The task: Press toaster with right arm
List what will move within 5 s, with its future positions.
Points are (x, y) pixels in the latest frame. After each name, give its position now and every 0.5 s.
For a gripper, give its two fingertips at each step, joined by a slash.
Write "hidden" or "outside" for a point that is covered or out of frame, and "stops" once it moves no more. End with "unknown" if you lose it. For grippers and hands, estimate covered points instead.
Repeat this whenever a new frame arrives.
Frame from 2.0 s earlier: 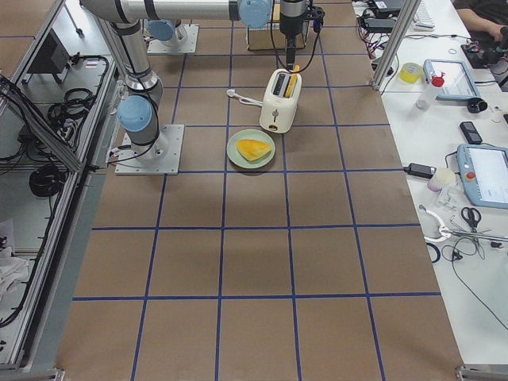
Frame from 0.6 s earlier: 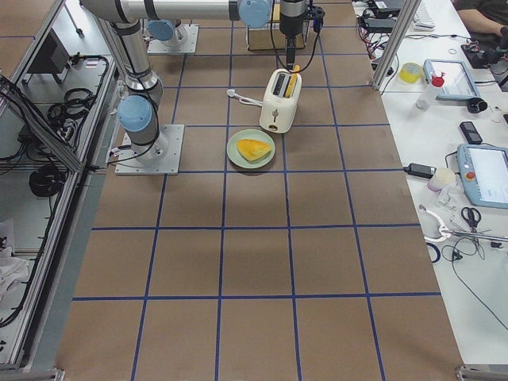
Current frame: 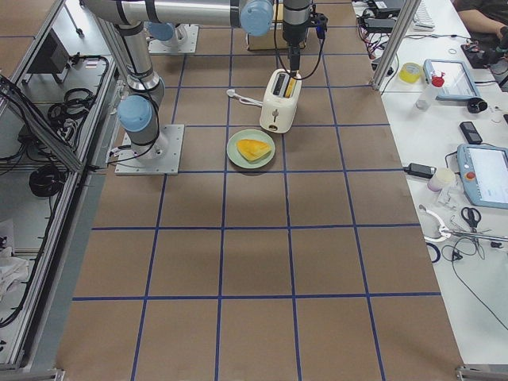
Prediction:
robot's right gripper: (291, 59)/(293, 75) (290, 85)/(292, 101) (284, 96)/(284, 100) (279, 104)/(279, 104) (277, 107)/(277, 108) (277, 106)/(277, 106) (275, 111)/(275, 111) (272, 112)/(272, 112) (274, 110)/(274, 110) stops

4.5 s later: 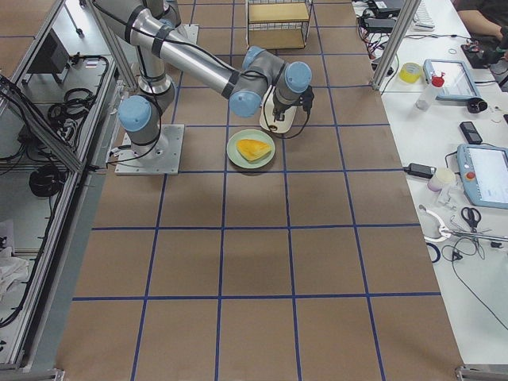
robot's right gripper: (276, 111)/(276, 111) (276, 113)/(276, 113) (275, 115)/(275, 115) (274, 116)/(274, 116) (274, 119)/(274, 119) (272, 121)/(272, 121) (272, 121)/(272, 122) (274, 121)/(274, 121) (278, 112)/(278, 112) (283, 97)/(283, 97) (285, 78)/(285, 78)

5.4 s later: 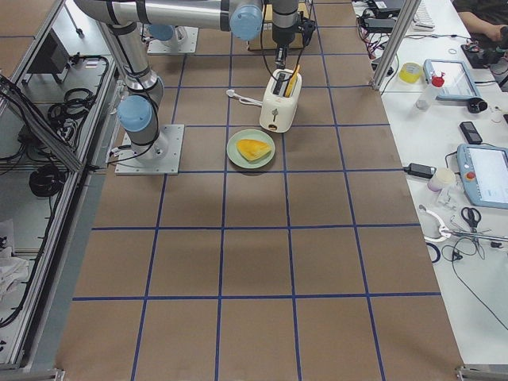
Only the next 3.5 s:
robot's right gripper: (283, 69)/(283, 69) (286, 61)/(285, 68) (290, 52)/(289, 68) (289, 55)/(289, 69) (287, 60)/(289, 74) (286, 60)/(288, 74) (286, 54)/(287, 70) (285, 53)/(286, 70)

